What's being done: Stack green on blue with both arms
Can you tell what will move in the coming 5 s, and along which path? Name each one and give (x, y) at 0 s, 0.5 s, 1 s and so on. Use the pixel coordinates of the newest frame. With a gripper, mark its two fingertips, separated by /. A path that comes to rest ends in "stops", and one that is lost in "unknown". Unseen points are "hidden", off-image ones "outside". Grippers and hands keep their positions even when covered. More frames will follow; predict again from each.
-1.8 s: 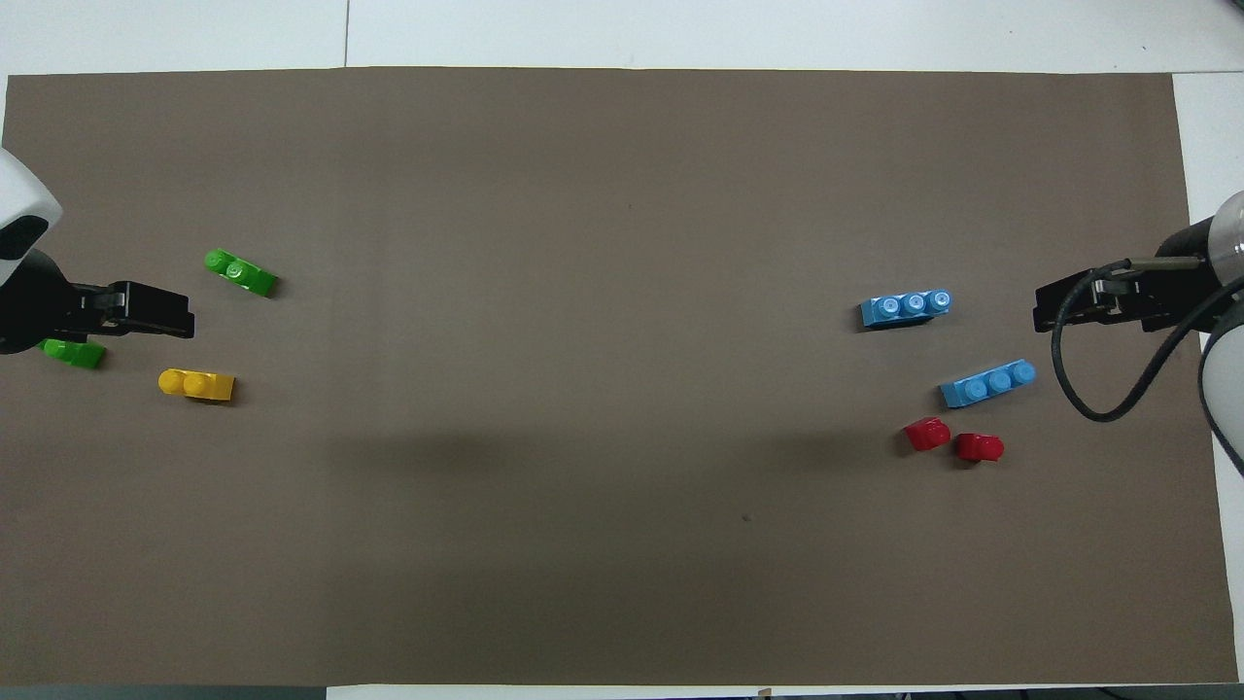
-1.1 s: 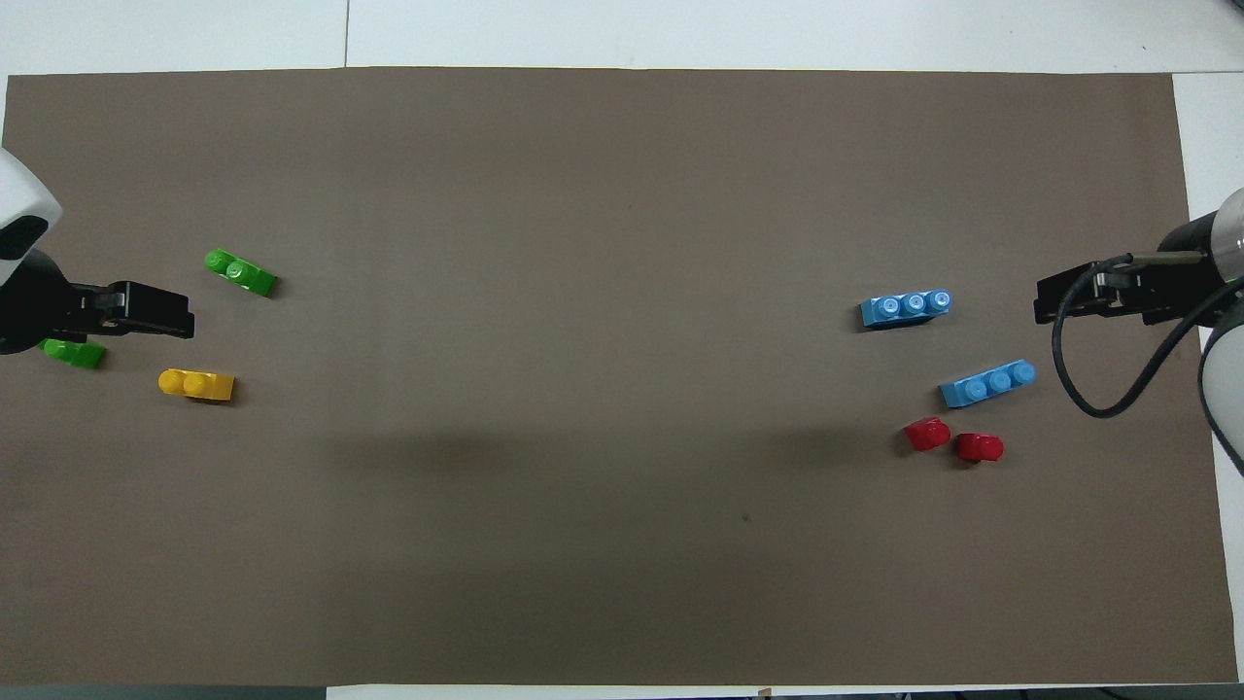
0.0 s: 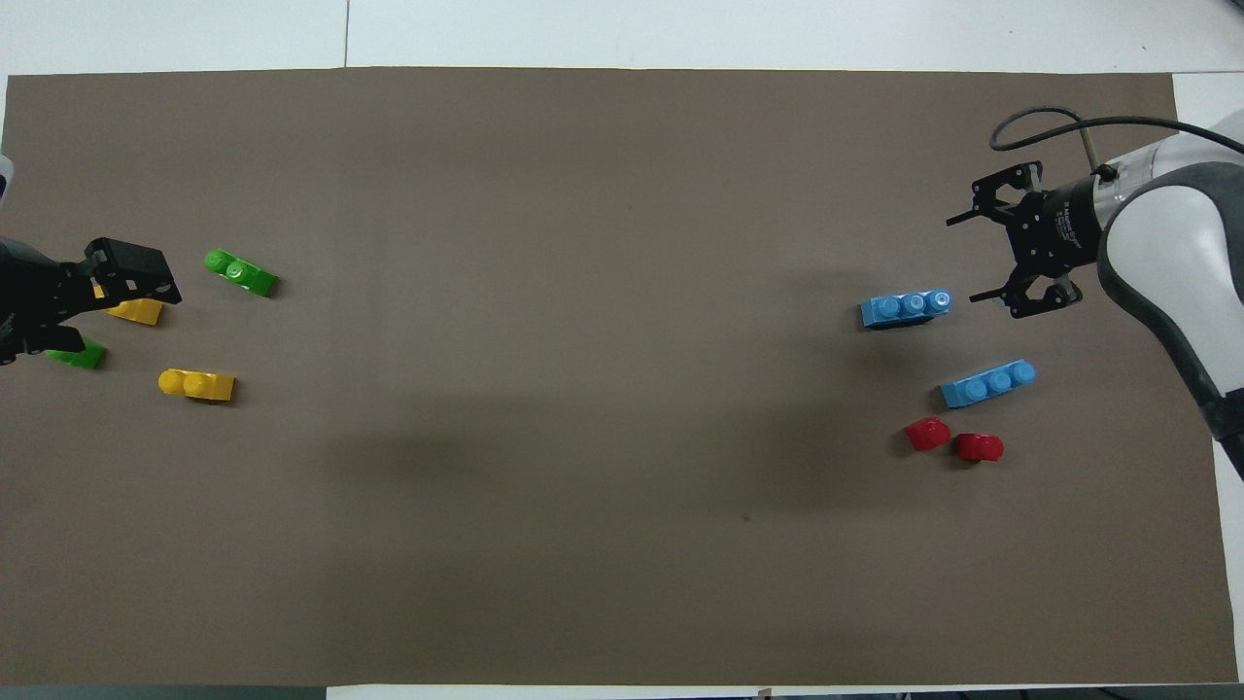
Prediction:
green brick: (241, 272) (241, 272) (241, 272) (241, 272) (241, 272) (241, 272) (235, 266) (225, 259) (311, 274) (418, 298) (508, 330)
long blue brick: (906, 307) (906, 307) (906, 307) (906, 307) (906, 307) (915, 299) (777, 247) (571, 315) (570, 331) (573, 343) (580, 348)
robot's left gripper: (165, 292)/(74, 336) (179, 255)/(126, 325) (205, 239)/(169, 305) (216, 218)/(188, 282) (237, 235)/(212, 296) (237, 237)/(214, 294) (229, 248)/(220, 270) (218, 240)/(209, 265) (286, 254)/(282, 283) (406, 277)/(405, 306) (509, 320)/(509, 348)
robot's right gripper: (974, 294)/(952, 224) (954, 309)/(938, 244) (941, 331)/(927, 270) (931, 335)/(918, 275) (914, 322)/(908, 287) (922, 310)/(918, 286) (777, 262)/(773, 235) (589, 330)/(588, 303) (578, 355)/(579, 329) (588, 356)/(589, 331) (594, 364)/(595, 339)

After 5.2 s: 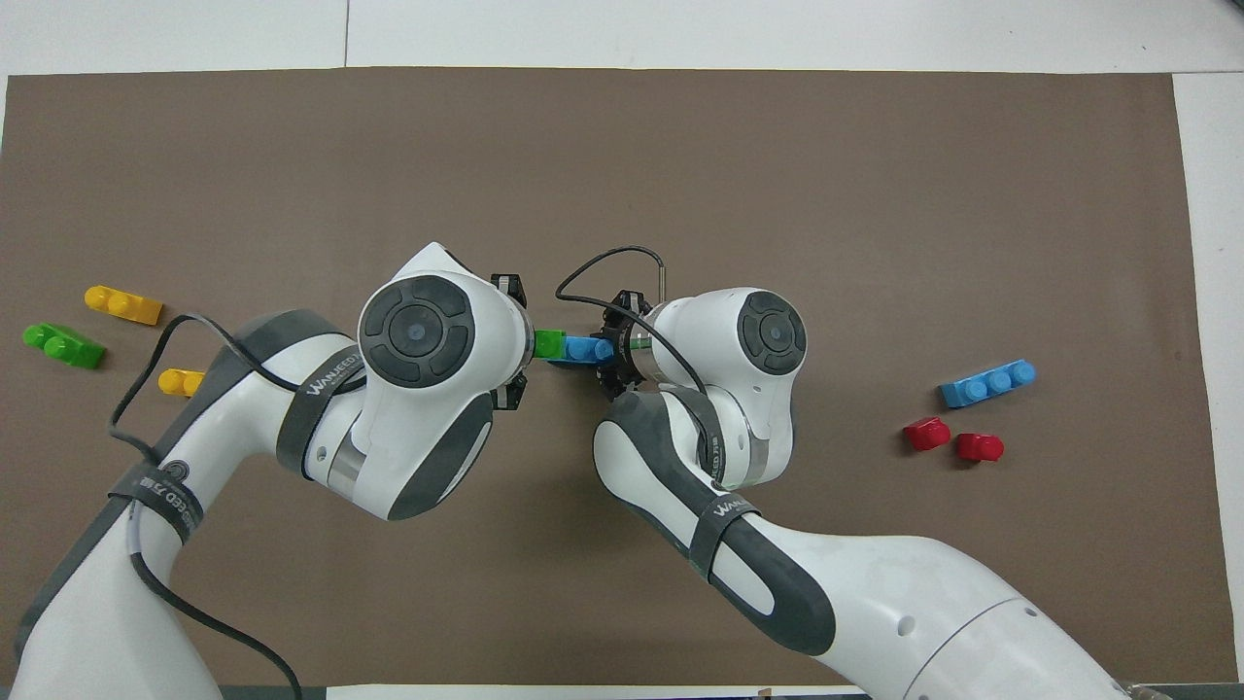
green brick: (537, 344) (564, 348) stops
robot's left gripper: (521, 328)/(521, 355) (547, 332)/(546, 358) (548, 331)/(547, 357) (551, 331)/(550, 356) (521, 282)/(517, 355) (418, 240)/(413, 317) (320, 216)/(292, 291) (277, 222)/(208, 275) (219, 262)/(122, 281) (199, 317)/(93, 325) (202, 318)/(103, 326)
robot's right gripper: (594, 364)/(596, 339) (594, 363)/(596, 339) (594, 364)/(596, 339) (594, 363)/(596, 339) (603, 372)/(609, 311) (677, 332)/(682, 264) (828, 309)/(800, 235) (1024, 310)/(942, 276) (1123, 313)/(1021, 316) stops

